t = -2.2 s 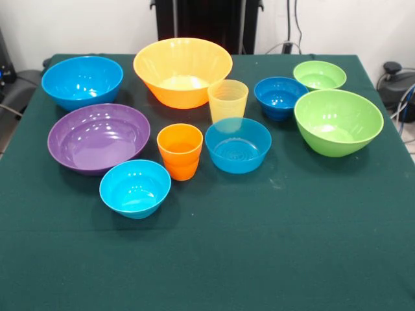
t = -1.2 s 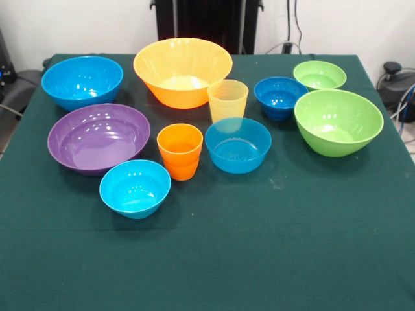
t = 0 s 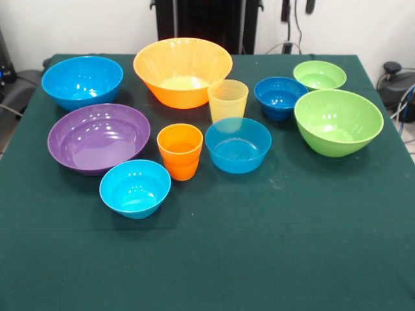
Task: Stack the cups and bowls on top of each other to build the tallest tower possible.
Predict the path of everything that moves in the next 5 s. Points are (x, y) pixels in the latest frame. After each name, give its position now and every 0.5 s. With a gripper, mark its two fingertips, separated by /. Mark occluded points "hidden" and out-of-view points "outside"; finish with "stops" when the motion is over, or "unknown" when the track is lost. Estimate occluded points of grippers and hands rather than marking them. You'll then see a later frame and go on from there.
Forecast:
gripper: outside/(296, 5) (300, 52)/(285, 60) (289, 64)/(275, 72) (286, 66)/(272, 74) (284, 70)/(269, 78) (275, 68)/(260, 76) (265, 76)/(248, 82) (262, 89)/(245, 96) (270, 108)/(252, 115) (273, 104)/(255, 112) (275, 65)/(256, 72)

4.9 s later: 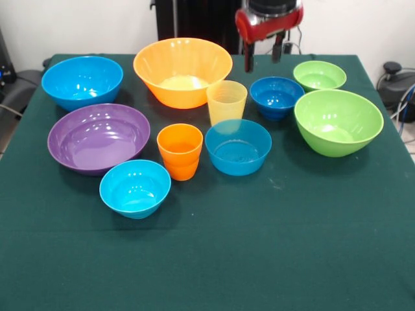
gripper: (275, 64)/(256, 71) (281, 55)/(262, 63) (279, 68)/(260, 76) (273, 75)/(255, 83) (270, 77)/(252, 85) (275, 82)/(257, 91) (274, 87)/(255, 96) (266, 89)/(248, 98) (253, 92)/(234, 100) (243, 93)/(224, 102) (232, 87)/(213, 94)

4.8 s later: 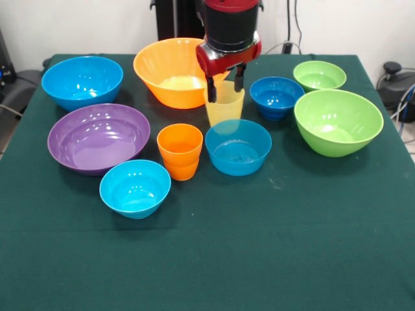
yellow cup: (224, 106) (226, 106) (226, 106) (226, 106) (225, 106) (222, 106) (222, 106) (222, 106) (226, 106) (228, 104) (231, 100)
gripper: (230, 84)/(211, 91) (228, 72)/(211, 80) (231, 71)/(214, 79) (235, 73)/(218, 82) (232, 75)/(216, 84) (231, 75)/(214, 84) (231, 75)/(214, 84) (236, 76)/(220, 84) (259, 77)/(245, 86) (273, 82)/(260, 92) (268, 83)/(254, 93)

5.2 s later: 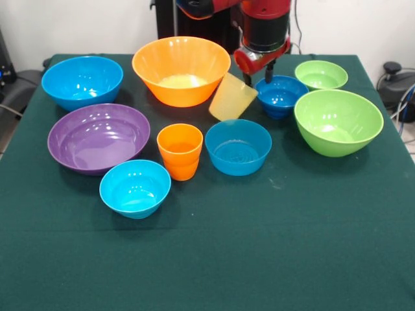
gripper: (268, 83)/(254, 93) (266, 84)/(251, 94) (268, 81)/(253, 91) (266, 75)/(251, 85) (263, 81)/(247, 91) (264, 90)/(248, 100) (267, 95)/(251, 105) (265, 97)/(251, 105) (254, 100)/(254, 100) stops

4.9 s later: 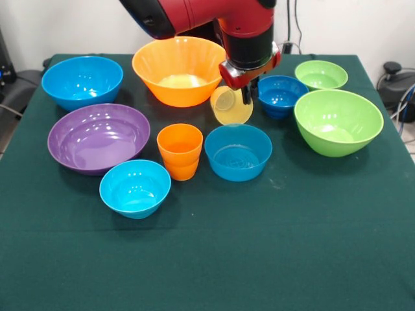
yellow cup: (231, 106) (234, 106) (240, 106) (241, 102) (239, 92) (246, 90) (261, 90) (270, 93) (270, 101) (268, 107) (266, 108)
gripper: (254, 100)/(254, 100) (255, 98)/(255, 98) (260, 92)/(260, 92) (261, 85)/(261, 85) (259, 75)/(259, 75) (266, 72)/(266, 72) (281, 71)/(281, 71) (290, 74)/(290, 74) (291, 84)/(291, 84) (289, 90)/(289, 90) (287, 92)/(287, 92)

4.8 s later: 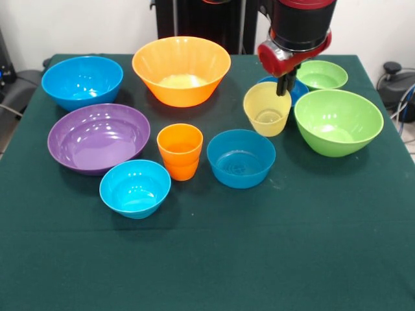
yellow cup: (267, 108) (264, 108) (259, 109) (251, 108) (250, 116) (257, 121) (260, 125) (260, 131) (260, 135) (255, 134) (245, 133)
gripper: (288, 92)/(288, 92) (285, 92)/(285, 92) (280, 90)/(280, 90) (271, 89)/(271, 89) (271, 99)/(271, 99) (280, 103)/(280, 103) (284, 110)/(284, 110) (283, 115)/(283, 115) (282, 119)/(282, 119) (281, 120)/(281, 120) (267, 112)/(267, 112)

